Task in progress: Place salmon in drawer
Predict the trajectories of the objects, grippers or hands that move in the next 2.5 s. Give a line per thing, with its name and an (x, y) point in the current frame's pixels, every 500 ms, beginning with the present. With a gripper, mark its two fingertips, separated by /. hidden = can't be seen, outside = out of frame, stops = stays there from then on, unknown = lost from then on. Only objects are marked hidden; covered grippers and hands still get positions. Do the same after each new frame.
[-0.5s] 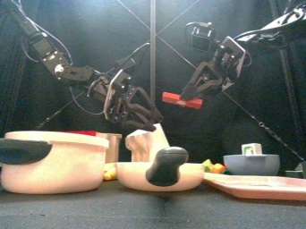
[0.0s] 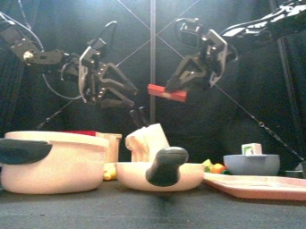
orange-red toy salmon fillet: (167, 93) (137, 103) (106, 113) (88, 120) (86, 125) hidden
left gripper: (137, 92)/(133, 104) (113, 93)/(109, 104) (89, 94)/(85, 104) (74, 95)/(71, 104) stops
right gripper: (166, 91)/(170, 94) (135, 101)/(139, 104) (104, 112)/(108, 113) (85, 119)/(90, 120) (83, 124)/(88, 126) (80, 125)/(90, 127)

